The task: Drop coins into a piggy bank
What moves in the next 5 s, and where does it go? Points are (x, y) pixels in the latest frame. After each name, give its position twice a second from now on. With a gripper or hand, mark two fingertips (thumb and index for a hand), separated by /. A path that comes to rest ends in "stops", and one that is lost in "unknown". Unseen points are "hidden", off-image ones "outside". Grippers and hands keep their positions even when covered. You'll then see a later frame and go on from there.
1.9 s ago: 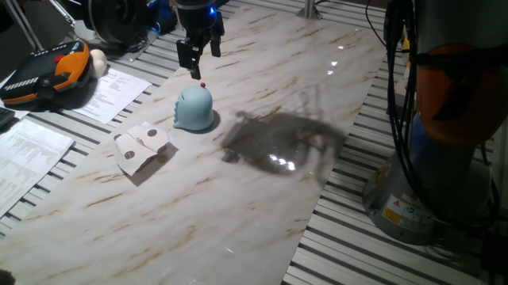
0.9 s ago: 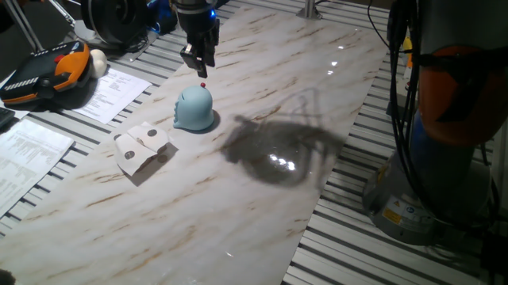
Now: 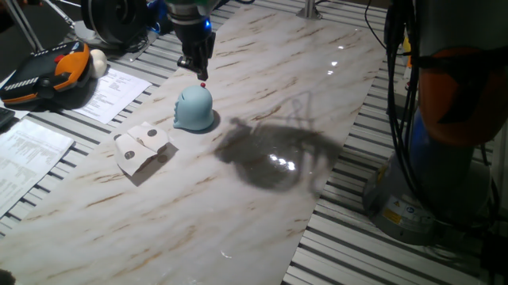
human hand: outside (10, 7)/(7, 2) (16, 10)/(16, 4) (18, 10)/(22, 5) (21, 10)/(27, 6) (25, 11)/(33, 7) (29, 11)/(37, 7) (29, 12)/(38, 8) (29, 12)/(38, 9) (27, 13)/(35, 10) (25, 14)/(32, 9)
gripper: (202, 77)/(202, 77) (198, 92)/(198, 92) (197, 105)/(197, 105) (198, 113)/(198, 113) (198, 115)/(198, 115) (198, 115)/(198, 115) (198, 115)/(198, 115) (190, 114)/(190, 114) (169, 121)/(169, 121) (153, 125)/(153, 125) (141, 128)/(141, 128)

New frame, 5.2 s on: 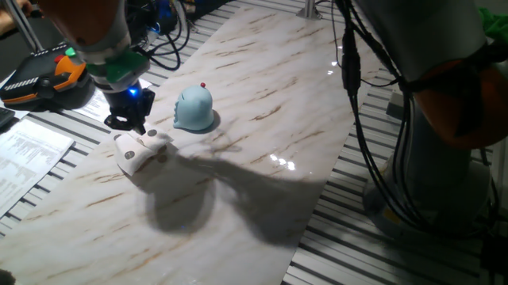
human hand: (26, 14)/(34, 9) (27, 15)/(35, 11) (27, 15)/(35, 11) (27, 15)/(35, 11) (28, 17)/(36, 13) (28, 17)/(36, 13) (28, 16)/(36, 12) (27, 12)/(35, 7) (28, 12)/(38, 8) (32, 14)/(45, 9) (32, 15)/(43, 10)
gripper: (138, 130)/(138, 130) (137, 132)/(137, 132) (138, 130)/(138, 130) (137, 132)/(137, 132) (134, 135)/(140, 130) (134, 140)/(147, 129) (137, 130)/(138, 128) (141, 121)/(141, 121) stops

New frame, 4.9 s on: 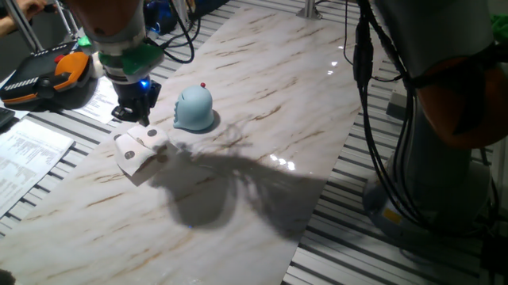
gripper: (142, 122)/(142, 122) (135, 129)/(135, 129) (134, 130)/(134, 130) (134, 133)/(134, 133) (133, 134)/(136, 132) (134, 136)/(136, 134) (132, 139)/(139, 133) (133, 142)/(141, 135) (132, 142)/(141, 135) (135, 140)/(139, 137) (138, 139)/(138, 138)

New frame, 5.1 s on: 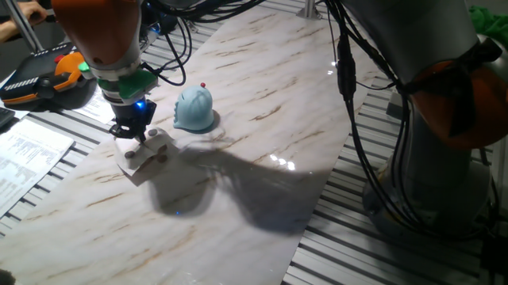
small metal coin: (142, 142) (139, 131) (140, 109) (151, 101) (162, 98) (169, 95) (174, 91) (177, 93) stops
human hand: (34, 22)/(46, 17) (32, 19)/(43, 13) (27, 11)/(35, 5) (16, 18)/(29, 6) (9, 24)/(27, 9) (19, 18)/(34, 7) (33, 10)/(44, 3) (37, 12)/(52, 5) stops
gripper: (138, 138)/(138, 138) (134, 127)/(134, 127) (135, 106)/(135, 105) (149, 96)/(149, 96) (159, 95)/(159, 95) (165, 89)/(166, 89) (172, 87)/(172, 87) (173, 90)/(174, 90) stops

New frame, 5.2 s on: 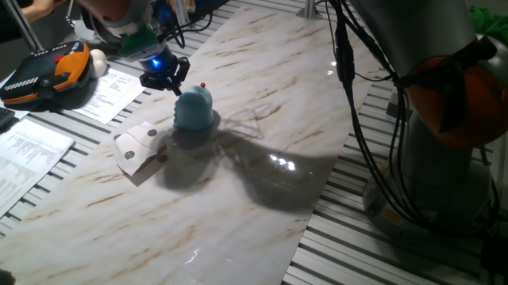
human hand: (39, 16)/(52, 8) (39, 16)/(52, 8) (39, 16)/(53, 8) (39, 16)/(54, 8) (39, 16)/(54, 8) (39, 16)/(54, 8) (39, 16)/(54, 8) (14, 26)/(37, 16) outside outside outside
gripper: (176, 91)/(176, 91) (176, 92)/(176, 91) (177, 92)/(178, 92) (181, 94)/(181, 94) (179, 93)/(179, 93) (178, 94)/(179, 93) (174, 95)/(183, 91) (167, 87)/(170, 87) (147, 83)/(147, 83) (128, 86)/(128, 86) (118, 91)/(118, 91)

